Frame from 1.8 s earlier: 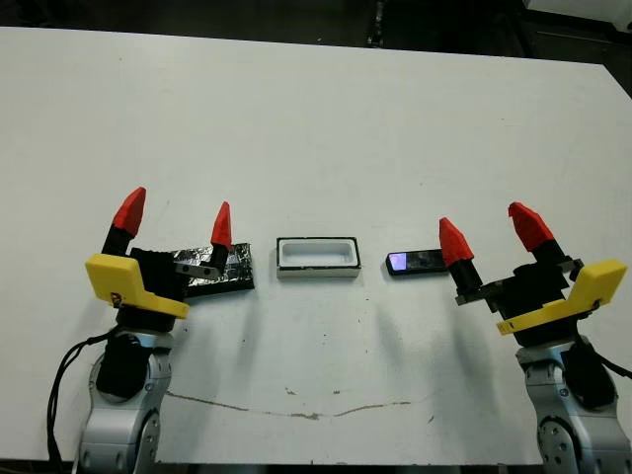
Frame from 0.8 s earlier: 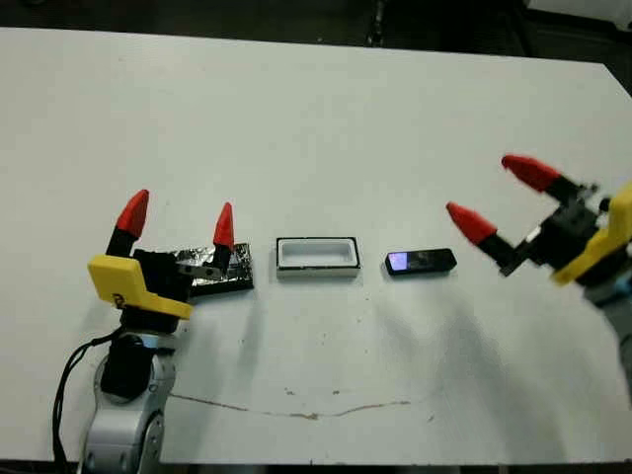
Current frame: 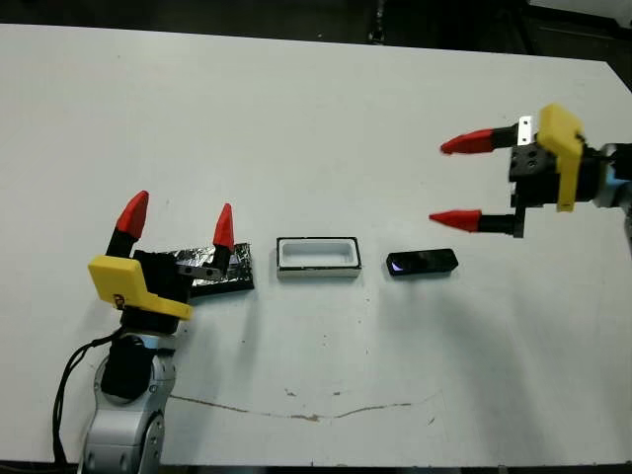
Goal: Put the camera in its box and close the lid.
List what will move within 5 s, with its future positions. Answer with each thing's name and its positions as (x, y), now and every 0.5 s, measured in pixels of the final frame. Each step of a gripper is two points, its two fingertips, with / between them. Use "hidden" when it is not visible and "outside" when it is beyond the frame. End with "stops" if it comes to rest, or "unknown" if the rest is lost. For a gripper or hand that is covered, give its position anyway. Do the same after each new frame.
small black camera: (421, 262) (421, 262) (421, 262) (421, 262) (421, 262) (422, 261) (403, 233) (384, 206) (359, 188) (325, 208) (315, 223)
right gripper: (430, 217)/(440, 149) (419, 255)/(412, 190) (420, 276)/(408, 216) (417, 285)/(400, 226) (412, 282)/(399, 238) (409, 275)/(403, 252) (388, 245)/(387, 221) (367, 215)/(371, 190) (341, 196)/(348, 170) (308, 217)/(311, 192) (299, 234)/(301, 209)

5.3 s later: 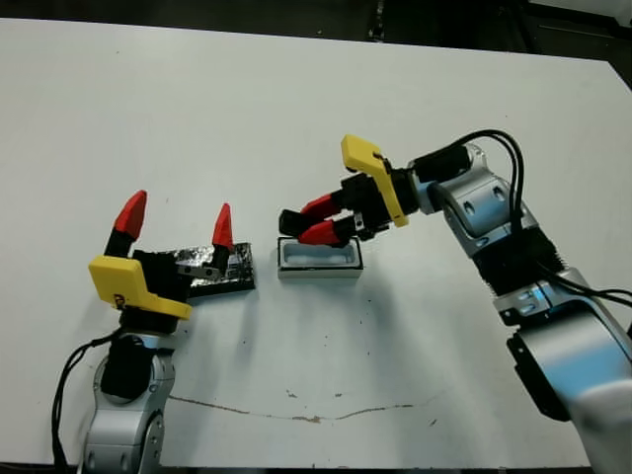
small black camera: (313, 228) (316, 238) (319, 243) (322, 246) (320, 249) (318, 253) stops
left gripper: (144, 192)/(227, 203) (144, 193)/(227, 206) (145, 194)/(228, 206) (146, 194)/(228, 206) (146, 194)/(228, 206) (147, 194)/(229, 206) (147, 194)/(229, 206) (147, 194)/(229, 206) (147, 192)/(229, 204) (149, 186)/(229, 206) (159, 173)/(221, 222)
right gripper: (298, 239)/(299, 214) (300, 249)/(301, 224) (303, 254)/(304, 230) (306, 256)/(308, 232) (311, 258)/(312, 233) (316, 266)/(314, 231) (320, 261)/(318, 207) (367, 249)/(382, 202) (433, 243)/(467, 218) (456, 242)/(472, 236) (459, 237)/(465, 234)

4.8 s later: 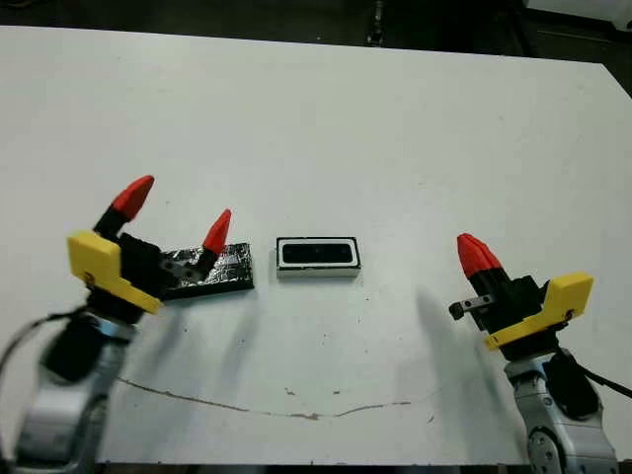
shiny black box lid: (205, 272) (205, 272) (205, 272) (205, 272) (205, 272) (205, 272) (205, 272) (205, 272) (205, 272) (207, 268) (208, 255)
left gripper: (152, 177)/(229, 209) (169, 167)/(208, 242) (191, 203)/(196, 271) (200, 212)/(201, 285) (200, 223)/(199, 294) (196, 228)/(197, 296) (194, 234)/(196, 299) (192, 238)/(195, 300) (190, 239)/(196, 297) (190, 241)/(198, 291) (189, 240)/(198, 281)

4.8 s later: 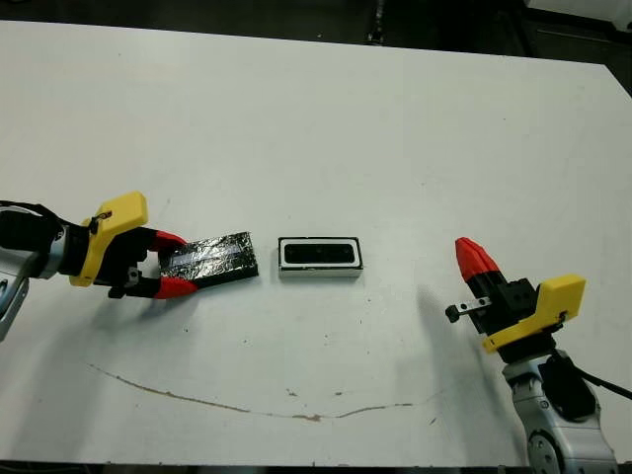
shiny black box lid: (208, 263) (208, 245) (211, 231) (229, 237) (247, 243) (267, 248) (285, 251) (296, 252) (309, 252) (326, 252) (326, 253)
left gripper: (191, 246)/(196, 287) (187, 232)/(200, 271) (189, 221)/(206, 260) (209, 224)/(222, 264) (229, 228)/(238, 268) (249, 232)/(256, 273) (267, 236)/(273, 277) (278, 234)/(283, 277) (293, 233)/(295, 276) (308, 233)/(313, 277) (319, 233)/(323, 278)

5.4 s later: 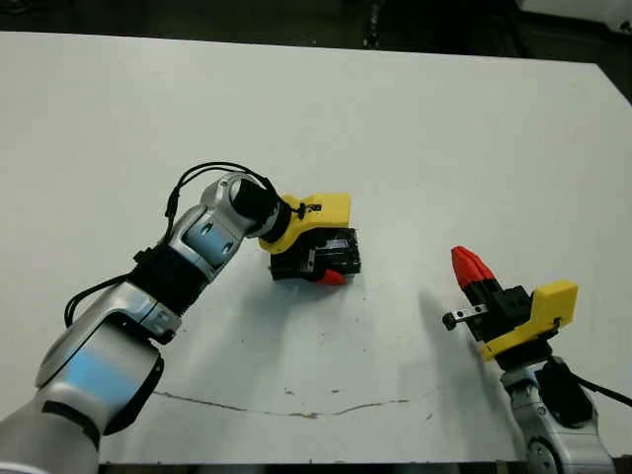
left gripper: (342, 230)/(346, 282) (349, 222)/(347, 284) (344, 223)/(347, 284) (332, 209)/(344, 266) (302, 169)/(333, 216) (303, 165)/(336, 196) (323, 193)/(343, 208) (328, 220)/(336, 226) (330, 228)/(336, 231) (318, 225)/(324, 229) (278, 214)/(283, 218)

